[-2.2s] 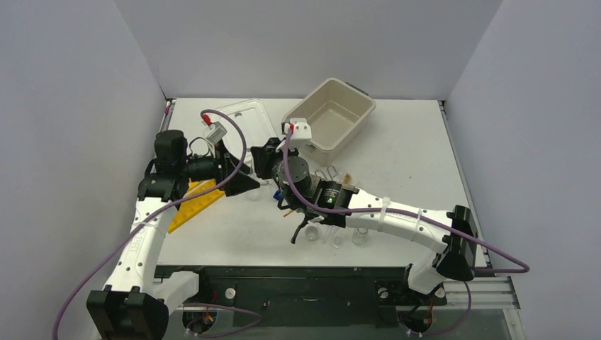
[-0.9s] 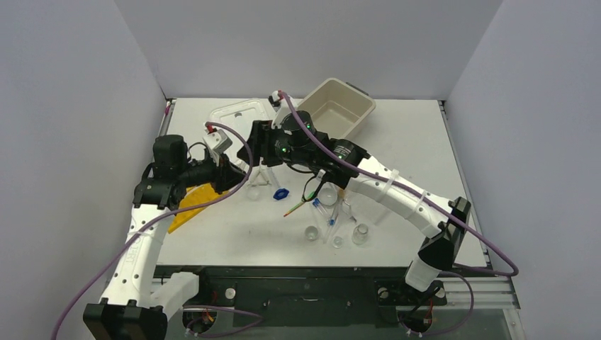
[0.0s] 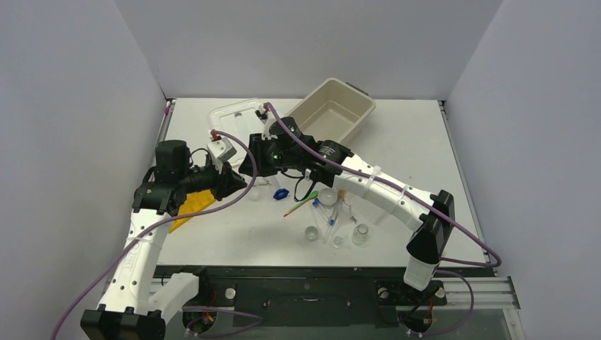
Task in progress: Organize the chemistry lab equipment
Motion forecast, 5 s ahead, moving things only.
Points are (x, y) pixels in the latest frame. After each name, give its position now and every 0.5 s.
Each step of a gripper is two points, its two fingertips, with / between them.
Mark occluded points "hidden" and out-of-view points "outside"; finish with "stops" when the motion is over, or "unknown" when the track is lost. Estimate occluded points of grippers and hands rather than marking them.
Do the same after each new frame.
robot's left gripper: (246, 183)/(247, 183) (241, 180)/(252, 195) (233, 172)/(251, 187) (226, 172)/(246, 184) (225, 169)/(246, 179) (224, 169)/(245, 178) (222, 170)/(243, 180) (219, 171)/(241, 182) (219, 170)/(240, 182) (213, 173)/(235, 185) (212, 177)/(234, 189)
robot's right gripper: (240, 173)/(243, 173) (251, 175)/(252, 175) (313, 173)/(314, 173) (368, 176)/(369, 176) (366, 177)/(367, 177) (363, 181)/(365, 181) (359, 185)/(360, 186) (362, 187)/(363, 188) (361, 186)/(372, 188) (315, 186)/(320, 186) (301, 215)/(306, 213)

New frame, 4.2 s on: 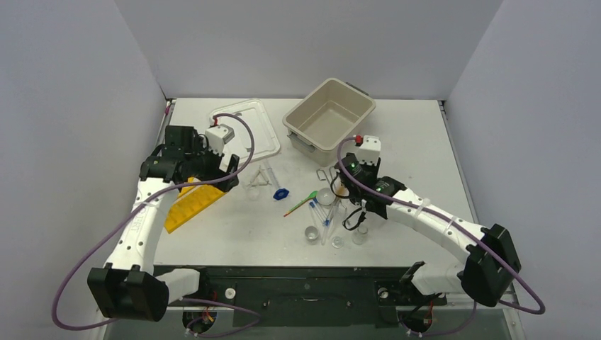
multicoloured plastic spatulas: (301, 204) (301, 204) (301, 204) (301, 204) (290, 197) (286, 200) (286, 204) stops
small white crucible: (312, 233) (312, 233) (312, 233) (312, 233) (299, 231) (295, 230) (297, 228) (297, 228) (300, 233) stops
robot's left gripper: (217, 170)/(238, 182) (212, 175)/(234, 187) (212, 177)/(234, 189) (211, 177)/(234, 189) (212, 177)/(234, 189) (224, 179)/(244, 191) (246, 182)/(262, 195) (248, 185)/(264, 199) (243, 184)/(260, 200) stops
robot's right gripper: (349, 177)/(359, 179) (304, 208)/(308, 207) (300, 214)/(308, 211) (310, 216)/(318, 214) (303, 210)/(305, 209) (288, 183)/(289, 183) (283, 175)/(285, 174) (306, 201)/(307, 201) (301, 204)/(307, 204) (300, 193)/(304, 193) (306, 197)/(309, 197)

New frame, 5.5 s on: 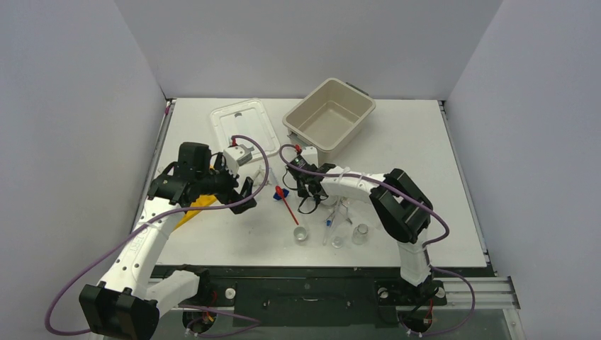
blue-capped test tube 2: hidden hidden hidden hidden (255, 172) (257, 171) (252, 183) (250, 184) (252, 185) hidden hidden
robot's left gripper: (240, 187)/(257, 204) (241, 188)/(258, 204) (253, 179)/(267, 195) (256, 174)/(266, 187) (258, 179)/(259, 180) (253, 191)/(253, 193) (250, 195)/(250, 196) (249, 194)/(249, 196) (240, 185)/(253, 207) (235, 168)/(253, 185) (229, 169)/(249, 185)
robot's right gripper: (304, 196)/(305, 196) (303, 188)/(304, 188) (268, 155)/(270, 155) (255, 163)/(256, 163) (253, 163)/(254, 163) (259, 164)/(270, 164) (255, 185)/(266, 184) (249, 187)/(253, 187) (254, 189)/(255, 189) (341, 175)/(342, 176) (388, 195)/(389, 196)

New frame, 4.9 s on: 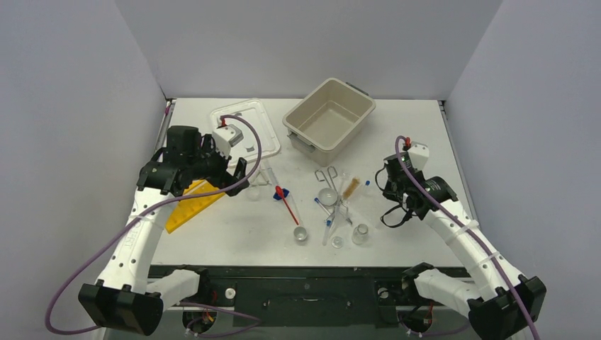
robot's right gripper: (387, 194)/(388, 195) (382, 191)/(383, 191) (377, 189)/(378, 189) (376, 197)/(377, 197) (376, 195)/(377, 195) (376, 194)/(377, 194) (374, 202)/(375, 203) (372, 201)/(376, 202) (370, 187)/(382, 192) (320, 192)/(330, 192) (306, 216)/(319, 213)

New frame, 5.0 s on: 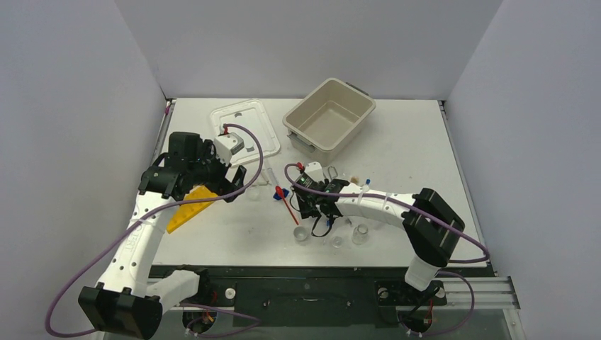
blue-capped test tube 3: hidden hidden hidden hidden (289, 173) (275, 160) (265, 158) (260, 160) (259, 165) (258, 170) (257, 174)
robot's left gripper: (225, 173)/(245, 190) (224, 173)/(244, 190) (223, 173)/(243, 190) (225, 173)/(245, 190) (238, 173)/(256, 188) (250, 169)/(265, 184) (257, 164)/(268, 176) (262, 177)/(265, 179) (259, 176)/(260, 177) (257, 183)/(258, 184) (257, 188)/(257, 189)
robot's right gripper: (307, 215)/(320, 213) (315, 215)/(327, 213) (312, 215)/(320, 214) (310, 211)/(311, 211) (287, 181)/(287, 181) (270, 169)/(271, 169) (260, 169)/(260, 169) (253, 170)/(254, 171) (255, 167)/(263, 169) (256, 162)/(264, 163) (257, 175)/(261, 176)

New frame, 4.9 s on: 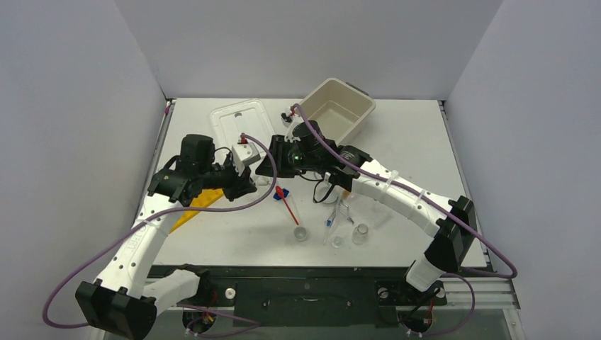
blue-capped test tube 3: (257, 174) hidden hidden hidden hidden hidden hidden hidden hidden (357, 194) (357, 194)
robot's left gripper: (257, 188)/(257, 189) (254, 185)/(259, 196) (246, 173)/(261, 194) (242, 174)/(259, 194) (240, 174)/(257, 194) (238, 173)/(256, 193) stops
robot's right gripper: (257, 175)/(261, 176) (259, 179)/(261, 179) (336, 176)/(337, 176) (357, 192)/(358, 192) (357, 191)/(358, 192) (357, 196)/(358, 196) (356, 198)/(362, 199) (340, 186)/(351, 187) (315, 223)/(325, 223) (317, 230)/(327, 230) (318, 231)/(324, 231)

